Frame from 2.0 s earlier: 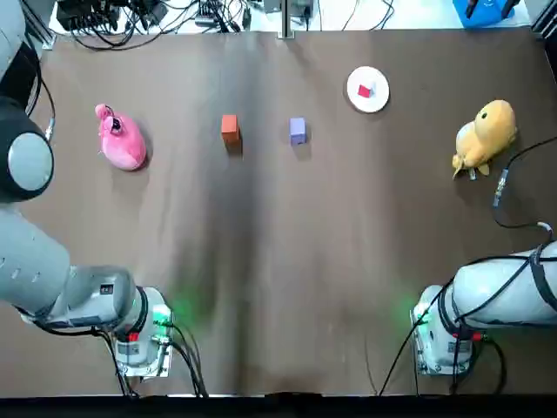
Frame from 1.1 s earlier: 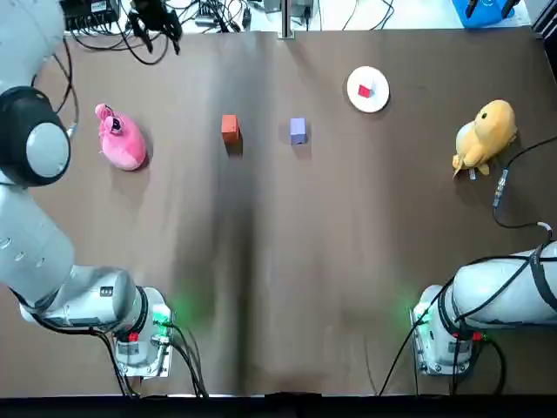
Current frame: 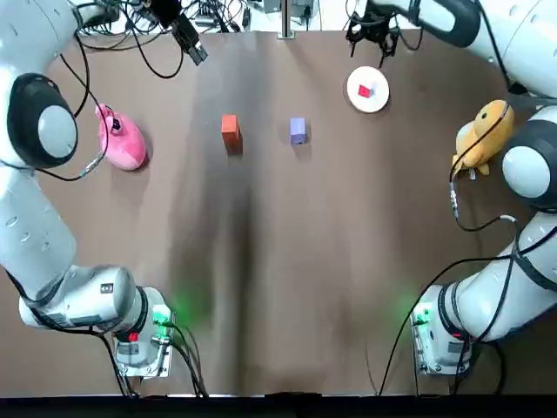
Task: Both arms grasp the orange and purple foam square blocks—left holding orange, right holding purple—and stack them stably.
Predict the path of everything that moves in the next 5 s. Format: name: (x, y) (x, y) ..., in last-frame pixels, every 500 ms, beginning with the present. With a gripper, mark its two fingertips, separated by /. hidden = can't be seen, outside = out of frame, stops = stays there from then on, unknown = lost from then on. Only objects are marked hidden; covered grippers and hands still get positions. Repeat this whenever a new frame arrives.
left gripper: (198, 64)/(205, 57) (204, 73)/(207, 68) (206, 91)/(209, 87) (207, 111)/(211, 107) (208, 123)/(215, 114) (214, 137)/(220, 117) (218, 146)/(223, 119) (221, 138)/(224, 110) (224, 136)/(226, 109) stops
right gripper: (352, 57)/(380, 67) (333, 66)/(353, 87) (321, 80)/(334, 103) (310, 95)/(315, 118) (307, 109)/(308, 132) (306, 112)/(306, 135) (304, 112)/(303, 136) (301, 114)/(301, 139) (299, 120)/(298, 143) (298, 120)/(298, 140) (292, 114)/(290, 131)

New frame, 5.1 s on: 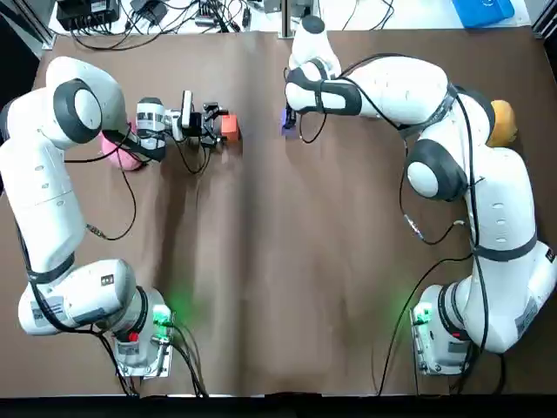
orange foam block: (230, 129) (230, 129) (235, 127) (260, 131) (275, 134) stops
purple foam block: (289, 123) (276, 118) (272, 120) (272, 120) (273, 118) (276, 116) (276, 118) (277, 122) stops
left gripper: (227, 138)/(229, 112) (230, 141)/(231, 113) (239, 137)/(238, 115) (264, 140)/(263, 119) (279, 142)/(279, 122) stops
right gripper: (290, 111)/(287, 129) (277, 106)/(274, 124) (273, 110)/(271, 128) (273, 109)/(271, 127) (274, 108)/(272, 126) (277, 106)/(275, 124) (277, 108)/(276, 126) (278, 112)/(276, 130) stops

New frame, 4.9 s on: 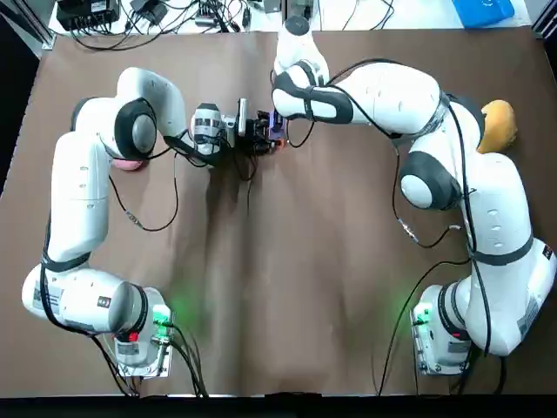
left gripper: (280, 143)/(280, 123) (280, 143)/(280, 123) (280, 143)/(280, 123) (280, 143)/(280, 123) (280, 143)/(280, 123) (280, 143)/(279, 120) (278, 145)/(277, 117) (277, 145)/(276, 116) (275, 144)/(275, 115) (272, 143)/(272, 115) (267, 142)/(267, 115)
right gripper: (278, 115)/(276, 132) (278, 115)/(276, 132) (278, 115)/(276, 132) (277, 114)/(276, 133) (277, 113)/(275, 133) (277, 111)/(275, 134) (277, 109)/(276, 134) (277, 106)/(276, 132) (278, 102)/(278, 128) (290, 79)/(296, 104) (309, 53)/(321, 77)

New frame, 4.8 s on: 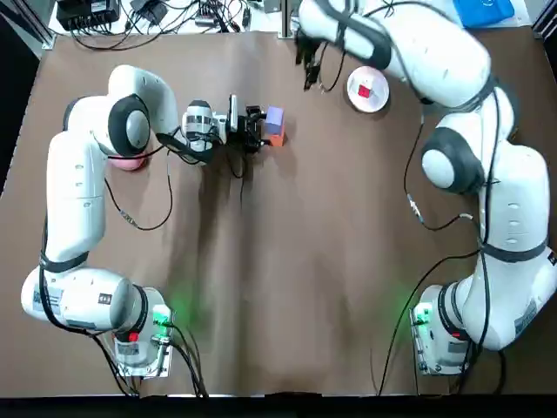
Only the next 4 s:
left gripper: (271, 143)/(271, 115) (261, 141)/(262, 115) (238, 125)/(242, 97) (220, 107)/(226, 84) (208, 84)/(212, 67) (193, 75)/(196, 70) (162, 62)/(178, 61) (131, 48)/(160, 49) (118, 33)/(149, 33)
right gripper: (298, 64)/(306, 90) (325, 35)/(344, 57) (396, 2)/(413, 23) outside outside (475, 2)/(512, 1) (480, 3)/(516, 6) (484, 5)/(520, 11) (484, 6)/(519, 11)

